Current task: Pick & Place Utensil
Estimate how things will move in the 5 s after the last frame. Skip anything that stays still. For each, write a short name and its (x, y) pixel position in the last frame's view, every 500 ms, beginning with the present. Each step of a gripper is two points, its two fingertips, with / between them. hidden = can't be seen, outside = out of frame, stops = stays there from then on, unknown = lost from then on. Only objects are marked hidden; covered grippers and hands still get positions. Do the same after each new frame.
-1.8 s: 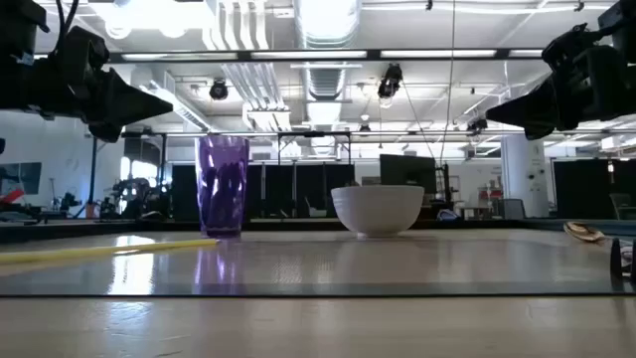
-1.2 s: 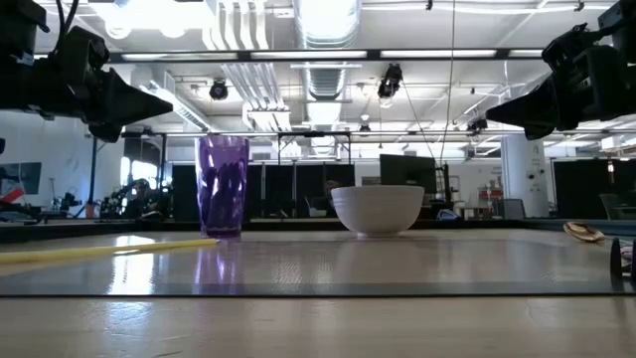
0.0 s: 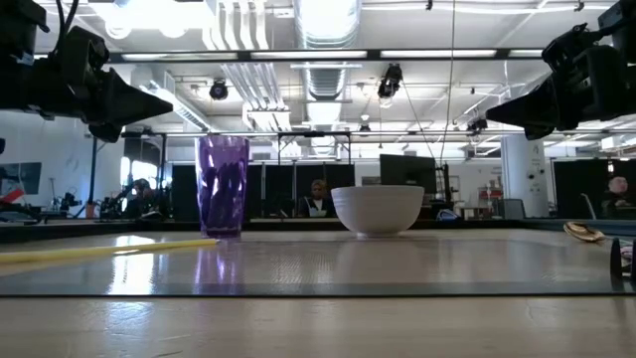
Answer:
robot's right gripper: (486, 116)/(486, 116) (486, 116)/(486, 116) (486, 116)/(486, 116) (486, 116)/(486, 116) (486, 116)/(486, 116) (486, 116)/(486, 116) (486, 116)/(486, 116) (486, 116)/(486, 116) (482, 82)/(482, 82) (481, 51)/(481, 58) (462, 42)/(467, 51)

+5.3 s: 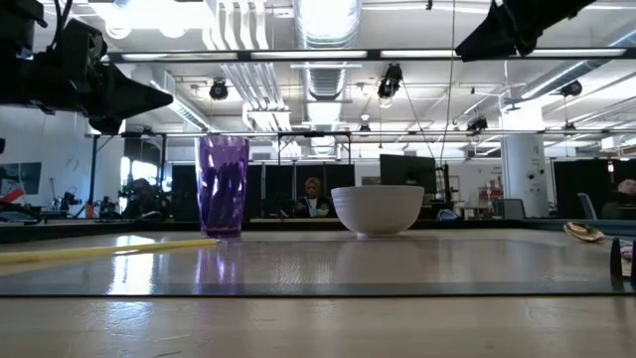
white bowl: (378, 210) (378, 210) (378, 210) (378, 210) (378, 210) (378, 210) (378, 210) (383, 205) (378, 168) (362, 113) (353, 67)
robot's right gripper: (455, 55)/(461, 61) (436, 72)/(436, 77) (410, 111)/(406, 114) (401, 151)/(394, 151) (392, 184)/(386, 182) (391, 192)/(386, 190) (392, 195)/(390, 194) (391, 191)/(391, 191) (396, 145)/(396, 145) (404, 91)/(404, 91) (418, 47)/(417, 47)

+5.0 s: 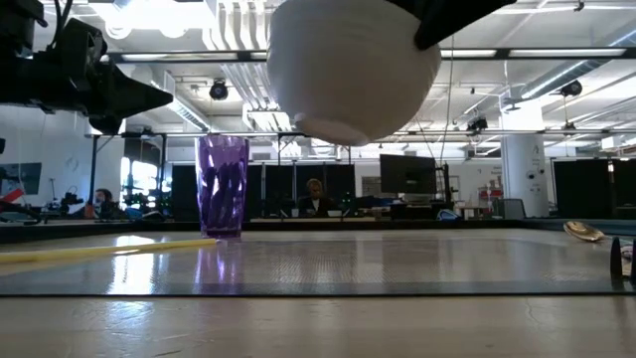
white bowl: (353, 67) (364, 110) (371, 168) (356, 183) (362, 188) (368, 193) (375, 198) stops
robot's left gripper: (169, 103)/(169, 103) (167, 118)/(167, 118) (167, 119)/(167, 119) (166, 120)/(166, 120) (166, 120)/(166, 120) (166, 121)/(166, 121) (166, 121)/(166, 121) (166, 120)/(166, 120) (167, 118)/(166, 118) (169, 97)/(170, 88) (171, 67)/(175, 57)
robot's right gripper: (418, 47)/(417, 47) (430, 82)/(429, 82) (439, 135)/(439, 135) (426, 154)/(426, 154) (446, 157)/(445, 157) (457, 154)/(452, 155) (469, 150)/(437, 154) (475, 71)/(433, 85) (438, 68)/(423, 71) (459, 101)/(452, 102) (453, 102)/(450, 103)

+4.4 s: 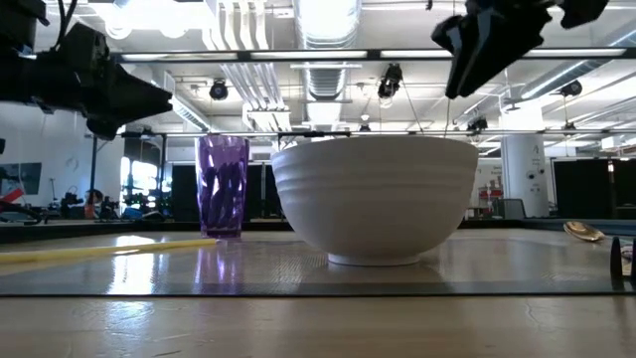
purple plastic cup: (222, 186) (222, 186) (222, 186) (222, 186) (222, 186) (222, 186) (222, 186) (222, 186) (219, 175) (219, 146) (220, 118)
robot's left gripper: (169, 107)/(170, 100) (171, 65)/(173, 55) (175, 77)/(183, 70) (191, 89)/(201, 83) (205, 121)/(216, 118) (215, 134)/(225, 131) (210, 141)/(220, 139) (203, 146)/(210, 146) (207, 145)/(208, 145) (222, 116)/(222, 116) (220, 87)/(220, 86)
robot's right gripper: (460, 96)/(451, 97) (454, 104)/(450, 105) (439, 93)/(437, 93) (433, 87)/(432, 88) stops

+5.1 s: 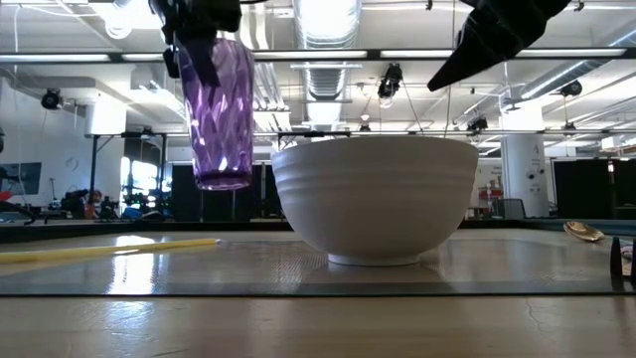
purple plastic cup: (220, 112) (227, 130) (235, 149) (241, 164) stops
robot's left gripper: (219, 83)/(219, 83) (224, 80)/(224, 80) (245, 110)/(245, 110) (246, 120)/(246, 119) (245, 122)/(246, 122) (245, 123)/(246, 120) (254, 98)/(254, 92) (249, 54)/(249, 45) (230, 34)/(225, 23) (197, 48)/(190, 38) (168, 84)/(157, 76)
robot's right gripper: (430, 88)/(429, 89) (430, 88)/(429, 89) (430, 88)/(429, 89) (430, 88)/(430, 89) (430, 89)/(430, 89) (431, 89)/(430, 91) (432, 92)/(432, 95) (452, 110)/(452, 114) (513, 147)/(519, 152) (554, 166)/(564, 171) (620, 206)/(634, 209)

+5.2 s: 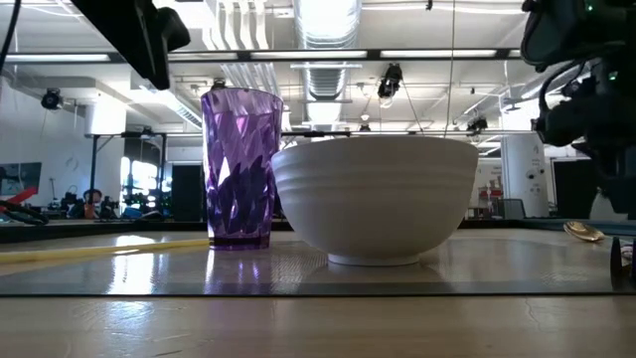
gold spoon with green handle: (616, 236) (616, 236) (616, 236) (617, 236) (620, 237) (619, 234) (610, 226) (589, 204) (548, 162) (510, 124) (467, 97)
robot's left gripper: (162, 87)/(151, 79) (159, 84)/(146, 76) (159, 85)/(146, 76) (160, 84)/(146, 76) (160, 85)/(146, 76) (159, 85)/(146, 76) (159, 85)/(146, 76) (174, 75)/(163, 64) (203, 42)/(192, 27) outside (302, 26)/(307, 14)
robot's right gripper: (626, 214)/outside (604, 216)/(629, 220) (598, 228)/(618, 231) (591, 232)/(608, 235) (602, 243)/(617, 245) (617, 245)/(622, 245) (621, 242)/(621, 242) (555, 191)/(555, 191) (497, 137)/(497, 137) (476, 121)/(476, 121) (446, 81)/(446, 81)

